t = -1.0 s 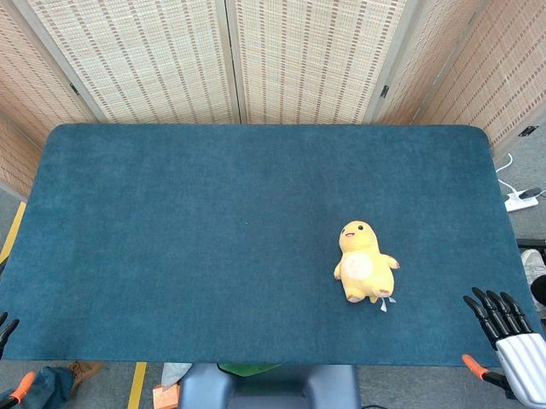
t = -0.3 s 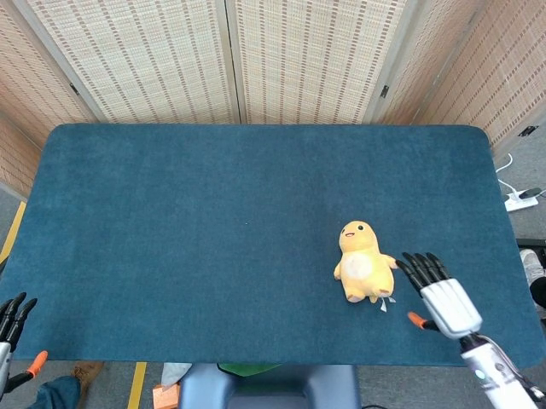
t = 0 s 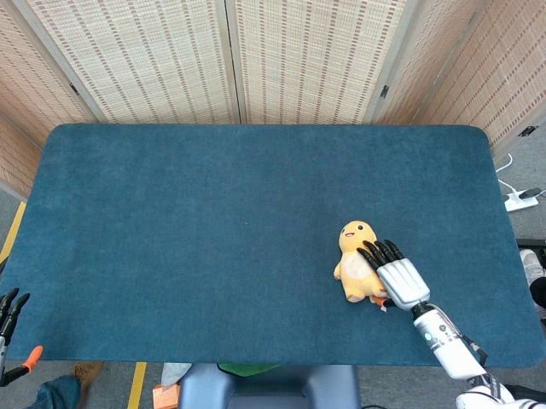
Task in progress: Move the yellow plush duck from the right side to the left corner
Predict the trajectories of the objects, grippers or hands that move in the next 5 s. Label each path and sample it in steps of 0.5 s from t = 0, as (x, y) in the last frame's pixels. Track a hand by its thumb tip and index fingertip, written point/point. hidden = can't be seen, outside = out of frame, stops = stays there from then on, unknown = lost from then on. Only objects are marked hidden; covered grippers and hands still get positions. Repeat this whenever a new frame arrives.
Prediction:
yellow plush duck: (363, 263) (317, 264) (229, 293) (231, 292) (231, 292) (231, 292) (217, 289) (181, 280) (101, 292) (97, 308) (108, 308)
left robot hand: (40, 347)/(29, 294) (37, 343)/(23, 290) (26, 341)/(10, 289) (45, 342)/(34, 288) (137, 338)/(145, 287) (218, 335)/(239, 290) (226, 324)/(246, 285) (191, 313)/(203, 283) (114, 320)/(125, 290) (116, 335)/(131, 285) (135, 336)/(142, 285)
right robot hand: (373, 297)/(357, 249) (334, 294)/(313, 259) (246, 315)/(220, 289) (279, 323)/(247, 281) (405, 331)/(395, 277) (473, 345)/(474, 286) (476, 349)/(476, 288) (466, 351)/(462, 291) (438, 356)/(431, 297) (434, 360)/(427, 302) (439, 365)/(433, 306)

